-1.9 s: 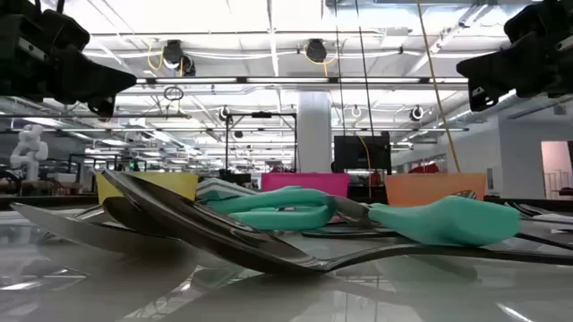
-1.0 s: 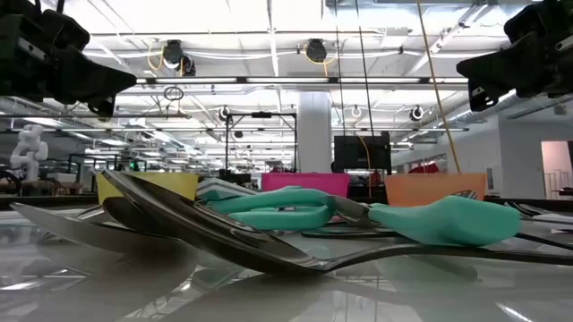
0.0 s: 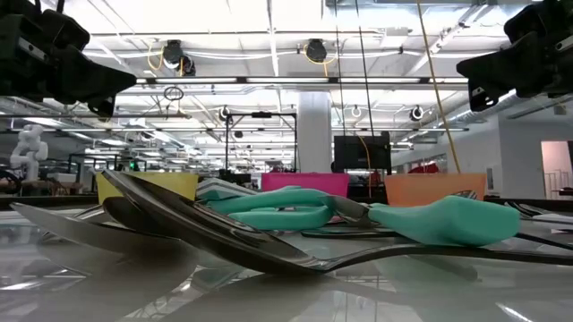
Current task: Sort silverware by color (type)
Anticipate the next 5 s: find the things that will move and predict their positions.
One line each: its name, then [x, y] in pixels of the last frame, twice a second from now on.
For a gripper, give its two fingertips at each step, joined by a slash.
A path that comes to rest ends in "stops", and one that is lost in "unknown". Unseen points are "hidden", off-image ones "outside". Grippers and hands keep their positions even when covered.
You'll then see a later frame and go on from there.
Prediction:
robot's left gripper: [136, 83]/[136, 83] [136, 83]/[136, 83] [136, 83]/[136, 83] [136, 83]/[136, 83] [136, 83]/[136, 83] [136, 82]/[136, 82] [137, 83]/[137, 83] [137, 81]/[137, 81] [144, 85]/[144, 85] [145, 77]/[145, 77] outside
robot's right gripper: [461, 80]/[459, 81] [461, 80]/[459, 81] [460, 79]/[459, 80] [459, 52]/[458, 53] outside [433, 2]/[433, 4] [417, 59]/[417, 61] [398, 100]/[398, 101] [388, 143]/[387, 143] [374, 148]/[374, 149] [366, 137]/[365, 138]

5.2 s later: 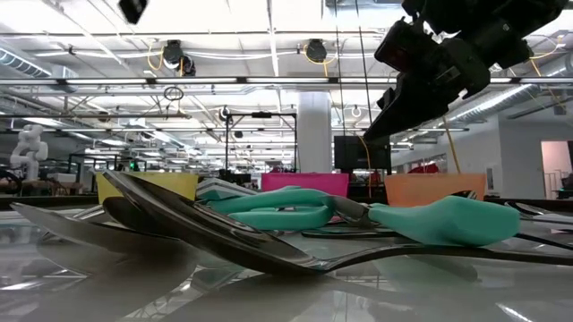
teal-handled utensil: [429, 220] [429, 220] [429, 220] [429, 220] [429, 220] [429, 220] [433, 220] [442, 221] stops
robot's left gripper: outside [224, 25]/[224, 25] [267, 70]/[267, 70] [241, 130]/[241, 130] [225, 123]/[225, 123] [230, 116]/[230, 116] [235, 110]/[235, 110] [236, 109]/[236, 109] [236, 109]/[236, 109] [233, 108]/[233, 108] [229, 105]/[229, 105]
robot's right gripper: [369, 139]/[367, 140] [376, 146]/[374, 148] [379, 145]/[376, 146] [382, 147]/[378, 149] [375, 183]/[365, 182] [375, 189]/[361, 189] [374, 218]/[360, 215] [374, 221]/[367, 221] [373, 221]/[367, 220] [362, 198]/[357, 198] [373, 185]/[367, 185]

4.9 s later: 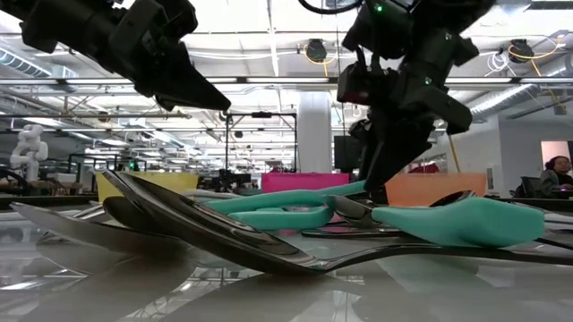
teal-handled spoon: [311, 195] [318, 189] [321, 170] [337, 163] [323, 122] [328, 115] [303, 111] [286, 87] [276, 91] [269, 78] [267, 74]
teal-handled utensil: [443, 221] [443, 221] [443, 221] [443, 221] [443, 221] [443, 221] [400, 218] stops
teal-handled utensil: [221, 207] [219, 207] [218, 206] [218, 203] [218, 198] [219, 197] [208, 204] stops
teal-handled utensil: [191, 210] [184, 209] [176, 203] [166, 201] [154, 171] [152, 206] [149, 209] stops
silver metal utensil: [252, 200] [246, 196] [247, 171] [291, 182] [318, 162] [344, 202] [462, 213] stops
robot's left gripper: [230, 106]/[230, 106] [229, 104]/[228, 104] [229, 104]/[228, 104] [229, 104]/[229, 104] [229, 104]/[229, 104] [229, 103]/[229, 103] [237, 93]/[237, 91] [240, 99]/[245, 68] [243, 97]/[250, 64] [248, 98]/[250, 56] [272, 103]/[271, 52]
robot's right gripper: [370, 188]/[364, 188] [381, 177]/[375, 177] [381, 153]/[375, 153] [397, 140]/[390, 141] [393, 110]/[386, 111] [385, 107]/[380, 108] [377, 104]/[372, 104] [373, 86]/[365, 87] [367, 92]/[358, 91] [359, 83]/[350, 81] [358, 82]/[349, 81]

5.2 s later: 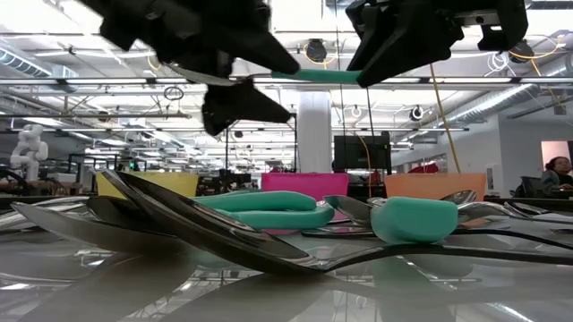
teal-handled spoon: [268, 75] [278, 88] [282, 88] [284, 81] [283, 48] [284, 15] [275, 39] [271, 47] [272, 53] [284, 56] [286, 52]
robot's left gripper: [290, 118]/[295, 73] [295, 108]/[297, 88] [293, 110]/[294, 108] [289, 120]/[289, 120] [291, 56]/[291, 56] [305, 35]/[305, 35] [281, 65]/[281, 65] [281, 77]/[281, 77] [279, 79]/[279, 79] [271, 52]/[280, 43] [222, 8]/outside
robot's right gripper: [361, 85]/[351, 83] [368, 92]/[358, 90] [367, 93]/[355, 90] [390, 88]/[373, 88] [384, 91]/[376, 91] outside/[351, 13] [351, 6]/[345, 31] [340, 21]/[335, 39] [335, 30]/[333, 35] [348, 22]/[347, 27] [338, 37]/[338, 41]

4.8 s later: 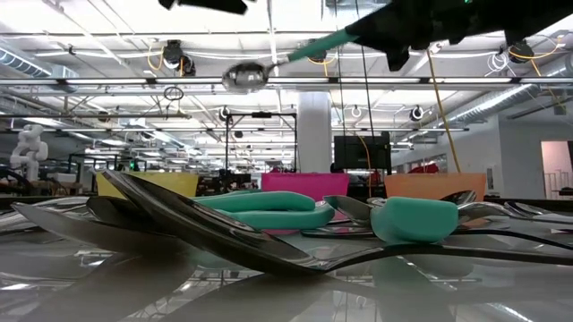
teal-handled spoon: [290, 58] [282, 46] [261, 38] [245, 37] [246, 39] [246, 42] [243, 43] [227, 47] [205, 59] [186, 81] [175, 114]
robot's left gripper: [245, 8]/outside [227, 12]/[236, 14] [245, 17]/[249, 31] [252, 31]/[251, 50] [254, 47]/[253, 59] [254, 52]/[254, 54] [252, 55]/[252, 58] [232, 62]/[232, 64] [212, 70]/[211, 71] [184, 98]/[183, 98] [167, 130]/[167, 130]
robot's right gripper: [344, 36]/[344, 40] [327, 38]/[328, 42] [303, 34]/[304, 38] [292, 38]/[293, 42] [292, 41]/[293, 45] [291, 41]/[293, 46] [293, 36]/[299, 54] [320, 42]/[327, 58] [341, 63]/[341, 77] [346, 72]/[345, 85] [356, 89]/[354, 100]

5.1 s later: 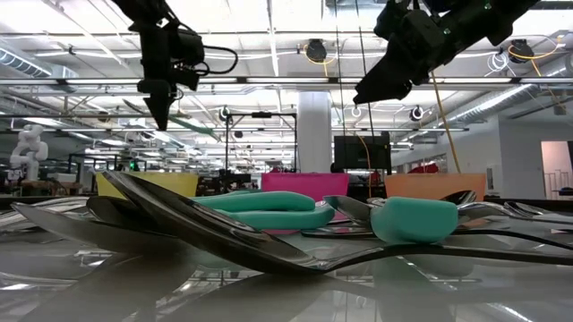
teal-handled spoon: [173, 121] [159, 140] [149, 161] hidden hidden hidden hidden hidden hidden hidden hidden
robot's left gripper: [166, 130]/[165, 131] [150, 153]/[150, 154] [139, 170]/[139, 170] [144, 185]/[143, 186] [146, 184]/[145, 186] [149, 184]/[150, 187] [141, 182]/[141, 185] [170, 145]/[173, 148] [196, 118]/[198, 119] [203, 96]/[204, 96] [182, 101]/[180, 100]
robot's right gripper: [358, 91]/[356, 102] [362, 93]/[359, 105] [362, 93]/[359, 104] [362, 93]/[359, 104] [362, 93]/[359, 104] [362, 93]/[359, 104] [362, 93]/[359, 104] [364, 96]/[360, 106] [366, 99]/[363, 110] [371, 105]/[369, 117] [377, 104]/[374, 120]

